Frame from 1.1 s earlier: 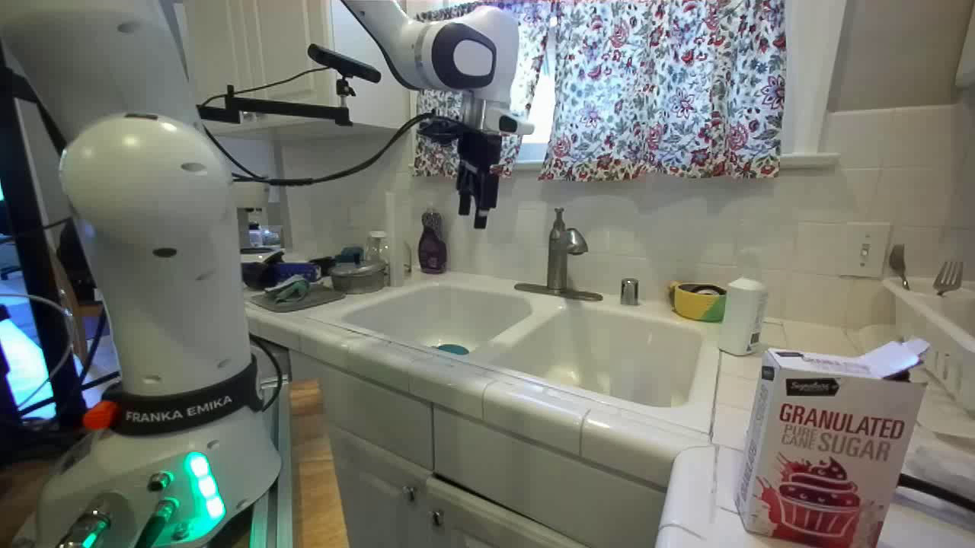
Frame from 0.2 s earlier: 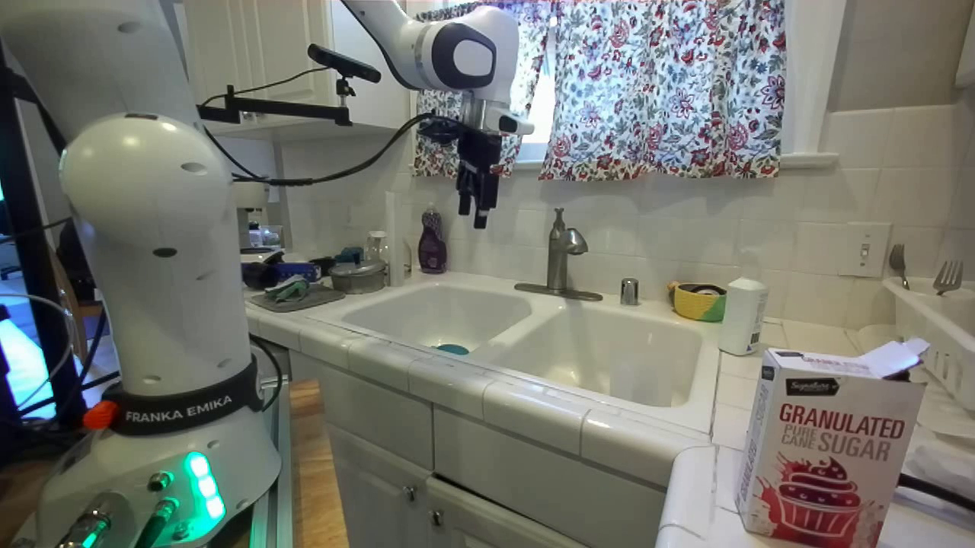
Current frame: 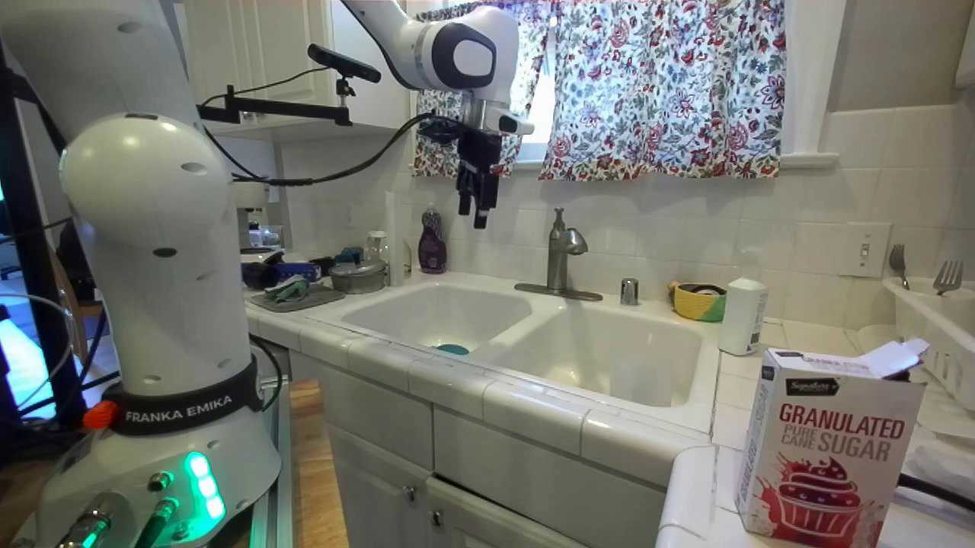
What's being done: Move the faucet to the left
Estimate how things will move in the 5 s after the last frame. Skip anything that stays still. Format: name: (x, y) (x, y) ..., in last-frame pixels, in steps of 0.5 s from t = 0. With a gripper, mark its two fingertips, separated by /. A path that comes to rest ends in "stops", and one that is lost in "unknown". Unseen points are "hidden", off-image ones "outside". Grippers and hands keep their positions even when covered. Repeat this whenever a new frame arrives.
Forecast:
gripper: (480, 228)/(466, 215) (497, 225)/(480, 212) (556, 212)/(536, 201) (580, 224)/(563, 214) (589, 225)/(584, 221) (601, 230)/(600, 230) (587, 245)/(587, 245) (570, 239)/(569, 239) (545, 246)/(545, 246) (562, 223)/(562, 223) (574, 231)/(574, 231)

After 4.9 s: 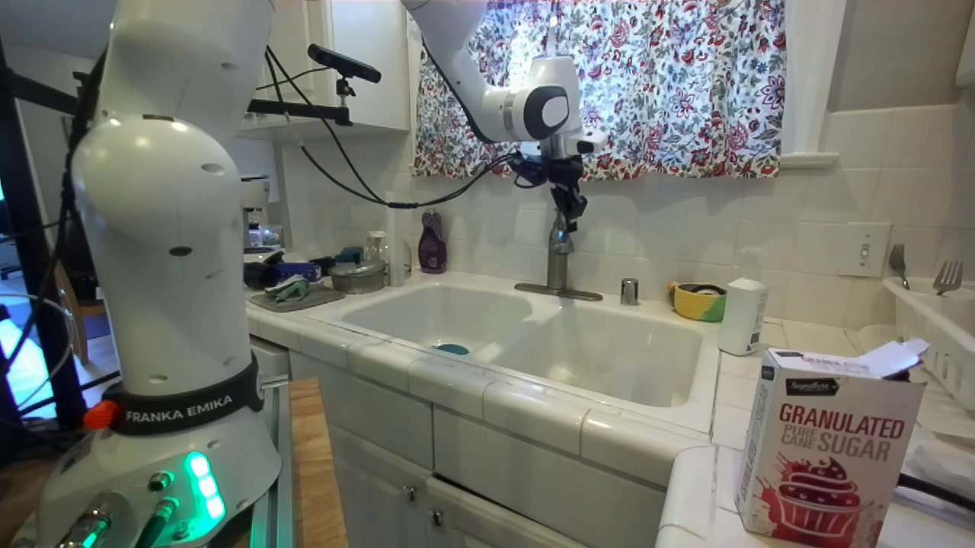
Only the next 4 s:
metal sink faucet: (558, 253) (556, 253) (555, 253) (545, 252) (539, 251) stops
gripper: (572, 230)/(571, 230) (575, 238)/(575, 238) (568, 245)/(568, 245) (541, 246)/(541, 245) (519, 246)/(519, 246) (499, 247)/(498, 247) (493, 249)/(493, 249) (555, 245)/(549, 242) (596, 204)/(575, 208)

